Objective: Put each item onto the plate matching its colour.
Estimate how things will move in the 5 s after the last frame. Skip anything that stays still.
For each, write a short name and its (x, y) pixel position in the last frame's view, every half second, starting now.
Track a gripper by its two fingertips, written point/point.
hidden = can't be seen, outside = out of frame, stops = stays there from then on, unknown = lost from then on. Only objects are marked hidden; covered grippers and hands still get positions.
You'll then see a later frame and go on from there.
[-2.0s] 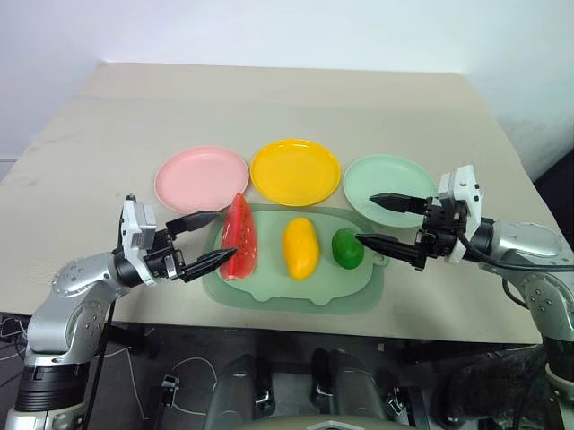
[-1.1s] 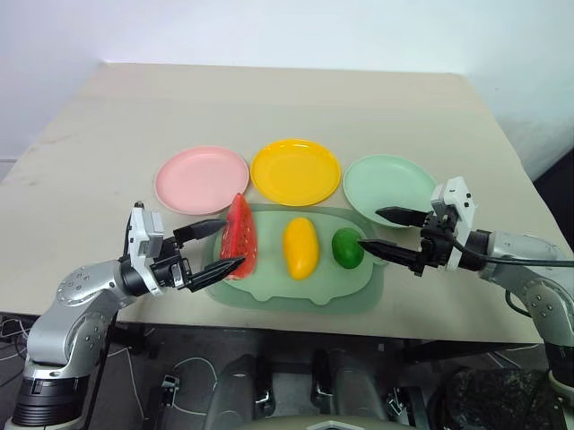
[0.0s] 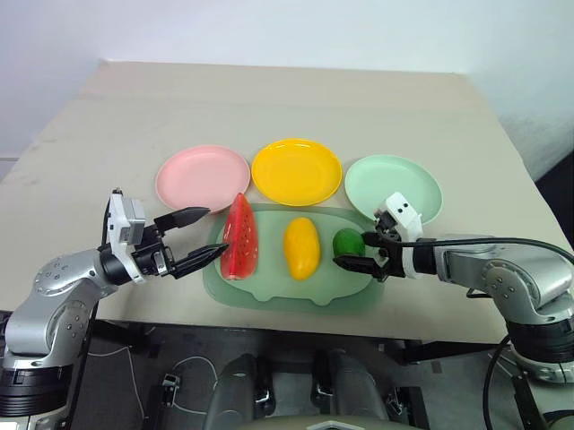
green lime: (348, 248) (356, 237) (396, 176) (390, 176) (389, 175) (387, 175) (387, 175) (387, 175) hidden hidden (380, 175)
yellow mango: (300, 248) (300, 248) (300, 248) (295, 248) (295, 248) (295, 248) (290, 247) (292, 244) (297, 191) (281, 173) (277, 171)
red watermelon slice: (239, 240) (239, 240) (239, 240) (233, 242) (232, 242) (231, 243) (231, 243) (231, 243) (231, 243) (226, 244) (225, 245)
left gripper: (211, 210)/(230, 245) (207, 212)/(226, 247) (200, 211)/(220, 244) (197, 209)/(220, 241) (198, 208)/(220, 241) (199, 209)/(221, 243) (199, 205)/(219, 241) (201, 202)/(220, 239) (199, 200)/(220, 235) (200, 199)/(222, 235) (201, 195)/(225, 229)
right gripper: (356, 236)/(332, 260) (362, 227)/(346, 247) (395, 165)/(380, 182) (395, 158)/(378, 176) (368, 179)/(347, 196) (324, 217)/(300, 230) (301, 230)/(276, 249) (297, 230)/(277, 250) (304, 179)/(285, 194) (288, 162)/(270, 174) (287, 143)/(265, 160)

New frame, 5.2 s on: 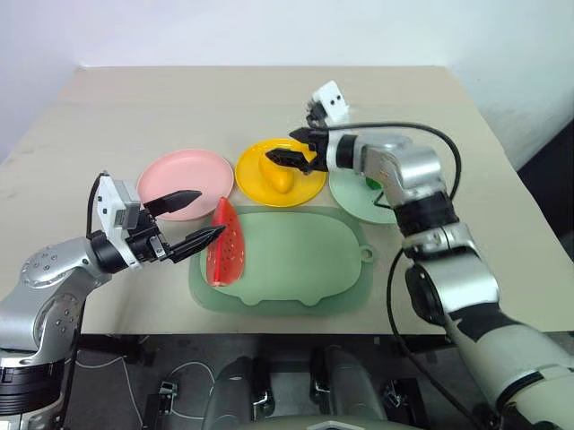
green lime: (380, 175) (387, 175) (393, 177) (396, 178) (396, 178) (396, 178) (396, 178) (398, 179) stops
yellow mango: (276, 171) (281, 171) (288, 170) (291, 170) (291, 170) (291, 170) (291, 170) (294, 170) stops
red watermelon slice: (225, 245) (230, 243) (236, 240) (239, 239) (239, 239) (239, 241) (236, 243) (216, 218) (185, 175) (202, 169) (216, 169)
left gripper: (202, 193)/(226, 226) (196, 197)/(226, 222) (187, 208)/(222, 227) (197, 206)/(234, 221) (211, 209)/(247, 223) (217, 221)/(247, 232) (226, 232)/(248, 241) (211, 214)/(229, 220) (178, 176)/(196, 178) (188, 167)/(208, 171) (195, 164)/(218, 169)
right gripper: (289, 134)/(265, 154) (314, 167)/(296, 194) (328, 183)/(314, 220) (330, 198)/(318, 238) (339, 204)/(325, 243) (341, 202)/(326, 241) (342, 201)/(326, 240) (342, 200)/(326, 238) (342, 198)/(325, 236) (337, 193)/(318, 229) (335, 193)/(314, 227)

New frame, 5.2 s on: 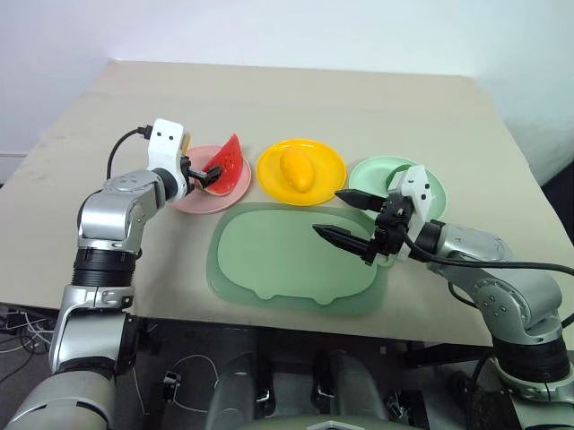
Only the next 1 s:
left gripper: (198, 163)/(222, 168) (192, 176)/(219, 190) (191, 201)/(220, 225)

